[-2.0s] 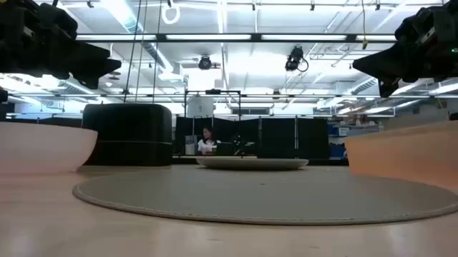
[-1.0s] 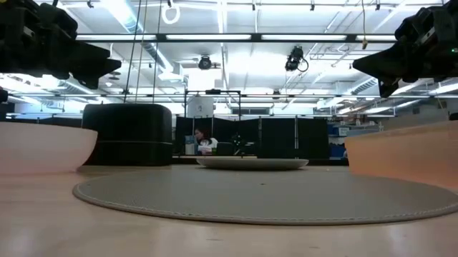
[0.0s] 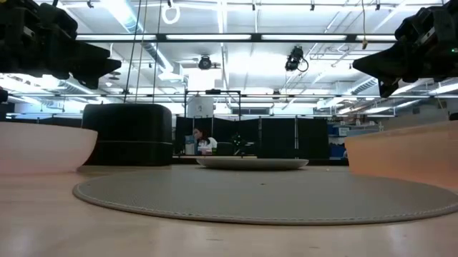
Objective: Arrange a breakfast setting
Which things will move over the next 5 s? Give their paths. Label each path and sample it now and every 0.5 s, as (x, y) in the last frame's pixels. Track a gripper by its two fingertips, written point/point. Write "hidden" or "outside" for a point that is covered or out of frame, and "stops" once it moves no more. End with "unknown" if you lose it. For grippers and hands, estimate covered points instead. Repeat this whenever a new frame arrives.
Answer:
robot's left gripper: (121, 66)/(110, 56) (121, 66)/(110, 56) (121, 66)/(110, 56) (121, 66)/(110, 56) (121, 66)/(110, 56) (121, 54)/(111, 35) (123, 36)/(117, 15) (147, 19)/(150, 8) (103, 53)/(107, 49) (67, 118)/(91, 118) (68, 146)/(86, 148)
robot's right gripper: (352, 66)/(352, 66) (352, 66)/(352, 66) (351, 65)/(351, 65) (353, 39)/(353, 40) (344, 54)/(344, 55) (347, 18)/(346, 19) (346, 6)/(346, 8) (337, 12)/(337, 12) (323, 18)/(322, 21) (315, 48)/(311, 57) (303, 54)/(299, 63)

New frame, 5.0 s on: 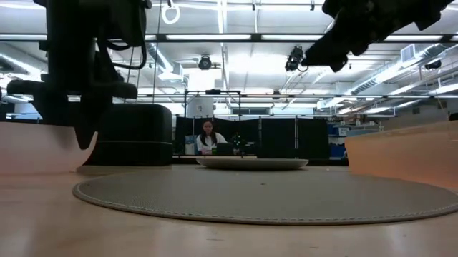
pale pink bowl: (30, 148) (41, 109) (225, 63) (274, 106) (285, 135) (283, 149) stops
grey plate: (252, 163) (252, 163) (252, 163) (252, 163) (252, 163) (252, 163) (252, 163) (246, 163) (245, 163) (245, 163) (240, 162)
robot's left gripper: (68, 146)/(86, 148) (90, 112)/(92, 112) (228, 59)/(228, 58) (287, 117)/(286, 117) (266, 142)/(264, 143) (252, 110)/(244, 110) (183, 45)/(185, 38) (184, 83)/(189, 79) (187, 79)/(192, 75) (185, 62)/(189, 56) (177, 58)/(182, 51)
robot's right gripper: (303, 54)/(299, 63) (310, 14)/(305, 23) (346, 64)/(337, 66) (374, 69)/(362, 71) (353, 75)/(342, 76) (333, 86)/(322, 83) (309, 144)/(297, 139) (299, 163)/(291, 158) (306, 139)/(301, 137) (295, 150)/(289, 148) (289, 164)/(284, 162)

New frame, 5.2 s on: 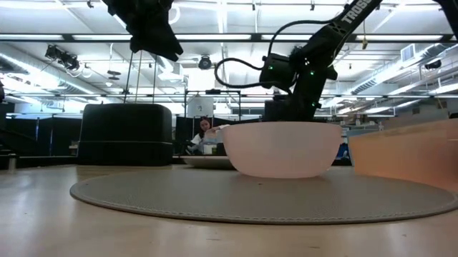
pale pink bowl: (283, 149) (283, 149) (283, 149) (283, 149) (283, 149) (283, 149) (283, 149) (283, 149) (283, 149) (283, 149) (271, 149)
grey plate: (237, 162) (242, 136) (246, 110) (240, 72) (195, 29) (132, 42) (100, 123) (92, 187) (99, 193) stops
robot's left gripper: (177, 59)/(182, 52) (177, 58)/(182, 52) (188, 30)/(193, 20) outside outside outside outside outside outside outside (99, 31)/(87, 17)
robot's right gripper: (284, 164)/(279, 161) (283, 167)/(281, 166) (281, 138)/(281, 138) (290, 71)/(289, 70) outside outside (201, 77)/(199, 77) (202, 116)/(182, 117) (291, 8)/(281, 24) (375, 115)/(367, 116) (333, 133)/(328, 133)

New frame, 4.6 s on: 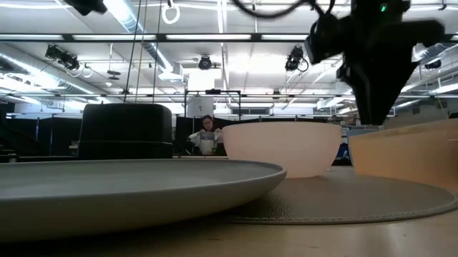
pale pink bowl: (283, 149) (268, 149) (268, 149) (269, 149) (270, 148) (264, 148) (257, 148) (257, 148) (257, 148) (262, 148) (268, 148)
robot's left gripper: (104, 13)/outside (100, 32)/(88, 17) (127, 14)/outside (134, 5)/outside outside (135, 1)/outside (125, 3)/outside (141, 10)/outside (138, 2)/outside outside outside
robot's right gripper: (374, 126)/(366, 126) (332, 133)/(326, 133) (274, 100)/(270, 101) (266, 132)/(261, 133) (255, 94)/(251, 99) (342, 112)/(333, 111) (332, 127)/(321, 129) (265, 81)/(265, 84) (293, 134)/(290, 134) (281, 114)/(278, 119) (307, 136)/(300, 141)

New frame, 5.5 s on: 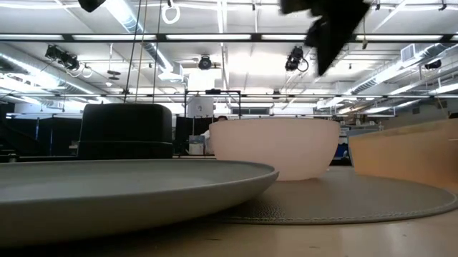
red and yellow apple: hidden hidden hidden hidden (432, 124) (343, 76) (255, 98) (205, 132) (201, 146) stops
robot's right gripper: (332, 66)/(325, 76) (430, 109)/(415, 113) (440, 154)/(424, 155) (434, 157)/(429, 157) (437, 116)/(434, 116) (338, 42)/(337, 43) (218, 57)/(219, 58) (200, 108)/(201, 109) (196, 118)/(197, 118) (193, 114)/(198, 116) (200, 26)/(207, 37)

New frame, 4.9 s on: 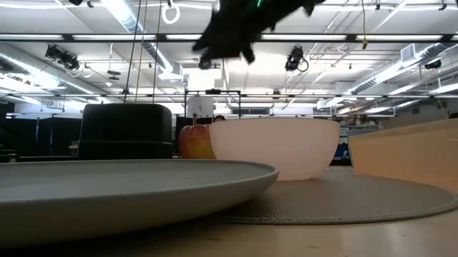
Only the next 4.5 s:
robot's left gripper: outside (142, 41)/(147, 33) (147, 84)/(151, 82) (139, 94)/(138, 94) (135, 103)/(133, 104) (137, 104)/(134, 104) (135, 108)/(133, 108) (138, 108)/(136, 108) (136, 107)/(136, 107) (139, 72)/(139, 72)
robot's right gripper: (194, 49)/(201, 58) outside outside/(267, 1) (288, 2)/(287, 7) (289, 2)/(288, 7) (287, 4)/(286, 8) (282, 9)/(281, 13) (279, 7)/(279, 11) (283, 8)/(283, 10) (287, 10)/(289, 11)

